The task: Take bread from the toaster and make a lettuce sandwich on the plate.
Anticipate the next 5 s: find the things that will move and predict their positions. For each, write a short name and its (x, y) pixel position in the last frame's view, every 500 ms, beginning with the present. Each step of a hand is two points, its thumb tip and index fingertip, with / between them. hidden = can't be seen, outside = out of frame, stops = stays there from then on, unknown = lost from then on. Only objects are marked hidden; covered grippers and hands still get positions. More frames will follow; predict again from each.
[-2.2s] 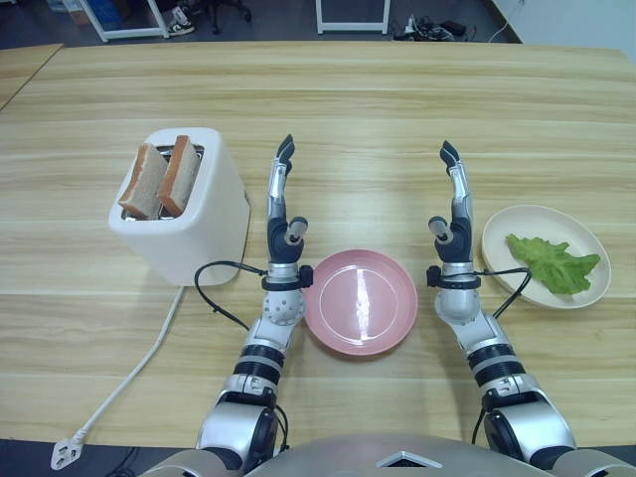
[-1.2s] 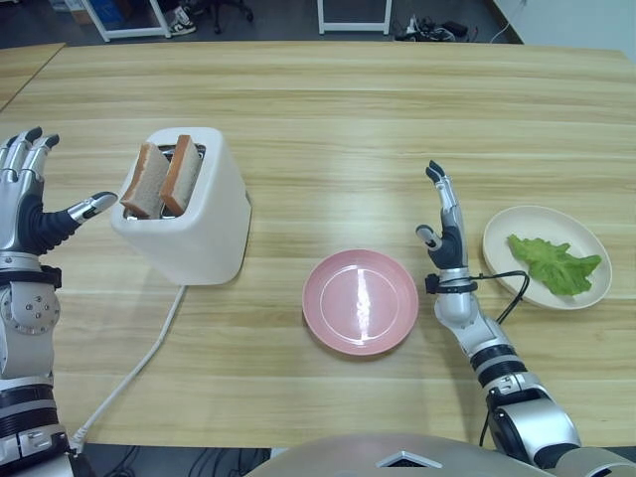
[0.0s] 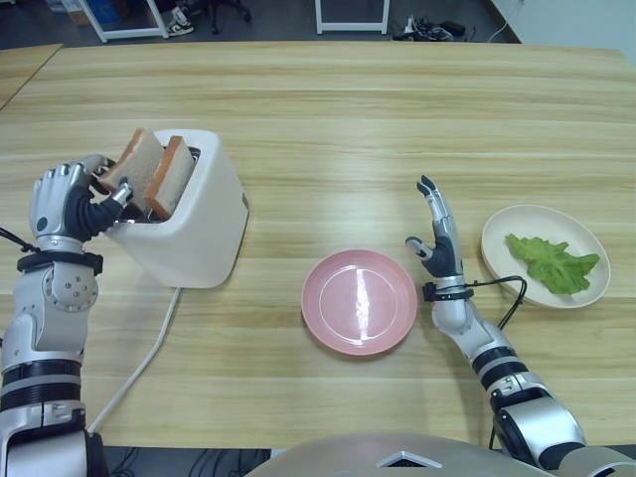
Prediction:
bread slice: (136, 175) (220, 196) (303, 217) (347, 289) (361, 322) (355, 328) (348, 334) stops
green lettuce leaf: (554, 264) (554, 264) (554, 264) (554, 264) (554, 262) (555, 259) (556, 256) (485, 278) (381, 315) (362, 337) (356, 349)
pink plate: (360, 302) (360, 302) (360, 302) (364, 312) (362, 320) (356, 327) (349, 334) stops
left robot hand: (126, 183)/(112, 163) (203, 170)/(194, 158) (280, 157)/(276, 153) (341, 240)/(335, 228) (348, 273)/(338, 241) (320, 273)/(305, 212) (292, 272)/(271, 183) (274, 260)/(242, 151) (263, 240)/(223, 121) (257, 224)/(210, 111) (213, 202)/(139, 101)
right robot hand: (407, 241)/(417, 185) (429, 233)/(442, 176) (450, 225)/(467, 167) (454, 217)/(472, 160) (479, 222)/(494, 174) (517, 237)/(528, 202) (554, 252)/(562, 229) (499, 278)/(500, 262) (396, 311)/(391, 295) (375, 342)/(353, 300) (370, 343)/(342, 283)

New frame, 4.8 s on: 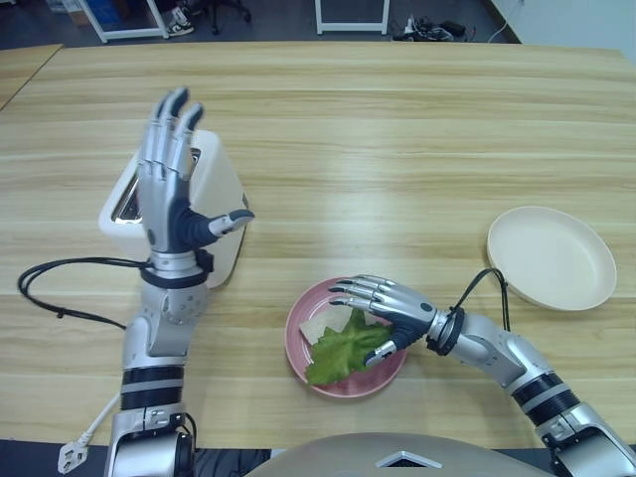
bread slice: (346, 336) (346, 336) (346, 336) (346, 336) (346, 336) (346, 336) (346, 336) (343, 332) (342, 331) (332, 325) (323, 318)
bread slice: hidden (173, 181) (173, 181) (174, 172) (97, 66) (361, 265) (386, 311) (365, 305) (354, 309) (345, 301) (335, 293)
green lettuce leaf: (353, 349) (360, 349) (360, 349) (360, 349) (360, 349) (360, 349) (360, 349) (355, 345) (354, 346) (346, 338) (339, 330)
pink plate: (347, 337) (347, 337) (347, 337) (347, 337) (347, 337) (347, 337) (347, 337) (343, 333) (342, 332) (334, 326) (326, 319)
left robot hand: (252, 215)/(200, 105) (154, 184)/(47, 94) (181, 204)/(139, 177) (173, 187)/(151, 171) (58, 57)/(25, 62) (332, 243)/(324, 230) (354, 305)/(347, 288) (340, 295)/(330, 279) (330, 300)/(322, 285) (310, 285)/(300, 248) (291, 270)/(278, 212)
right robot hand: (366, 362)/(331, 302) (378, 315)/(360, 254) (418, 280)/(417, 207) (416, 282)/(415, 210) (418, 274)/(422, 205) (452, 324)/(408, 237) (450, 344)/(399, 267) (438, 368)/(382, 295) (429, 388)/(366, 314) (406, 381)/(353, 314) (382, 374)/(340, 313)

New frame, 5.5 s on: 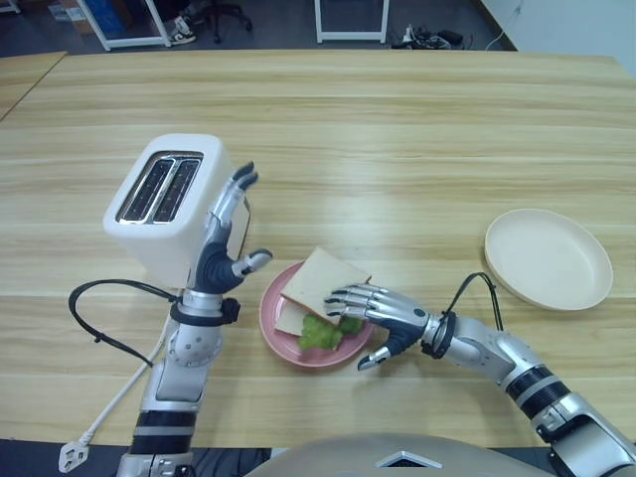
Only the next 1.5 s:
bread slice: (313, 312) (327, 274) (340, 235) (351, 205)
bread slice: (326, 285) (341, 249) (356, 214) (368, 185)
green lettuce leaf: (331, 322) (345, 281) (360, 240) (372, 208)
pink plate: (318, 313) (331, 275) (345, 237) (356, 207)
left robot hand: (271, 254)/(256, 175) (295, 251)/(284, 197) (318, 248)/(312, 218) (337, 245)/(335, 236)
right robot hand: (359, 367)/(327, 313) (362, 325)/(342, 286) (365, 283)/(357, 258) (368, 249)/(369, 236)

